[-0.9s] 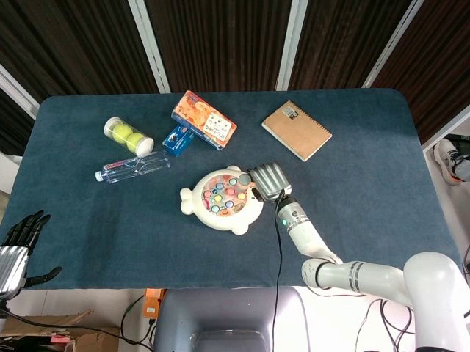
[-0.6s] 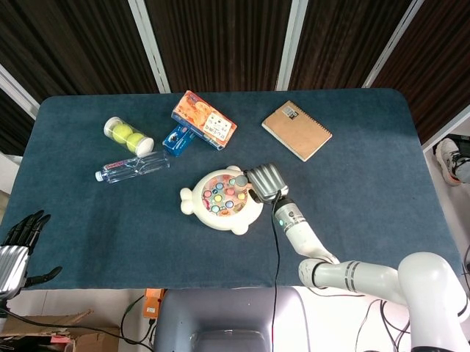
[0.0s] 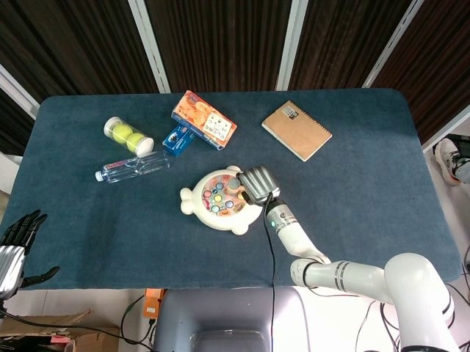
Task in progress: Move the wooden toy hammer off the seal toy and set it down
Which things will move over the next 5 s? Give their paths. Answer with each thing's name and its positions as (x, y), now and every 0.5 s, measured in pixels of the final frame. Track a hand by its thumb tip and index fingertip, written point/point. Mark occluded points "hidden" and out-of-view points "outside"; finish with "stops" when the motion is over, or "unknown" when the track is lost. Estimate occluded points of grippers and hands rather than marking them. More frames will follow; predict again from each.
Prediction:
wooden toy hammer: (243, 188) (242, 190) (252, 190) (253, 193) (262, 192) (306, 202) (318, 208) stops
right robot hand: (243, 193)/(238, 175) (242, 195)/(236, 177) (252, 195)/(248, 177) (253, 197)/(248, 180) (262, 196)/(258, 179) (304, 206)/(304, 188) (315, 211)/(316, 194) stops

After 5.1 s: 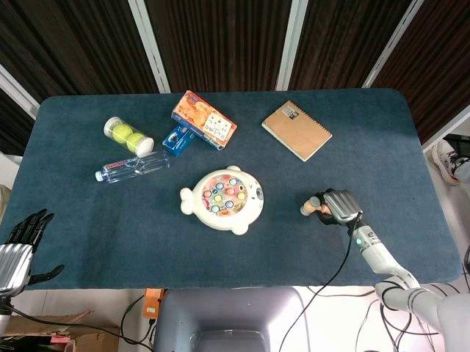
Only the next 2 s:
right robot hand: (316, 211)/(318, 194) (320, 213)/(319, 194) (321, 212)/(320, 194) (325, 213)/(322, 194) (334, 218)/(328, 191)

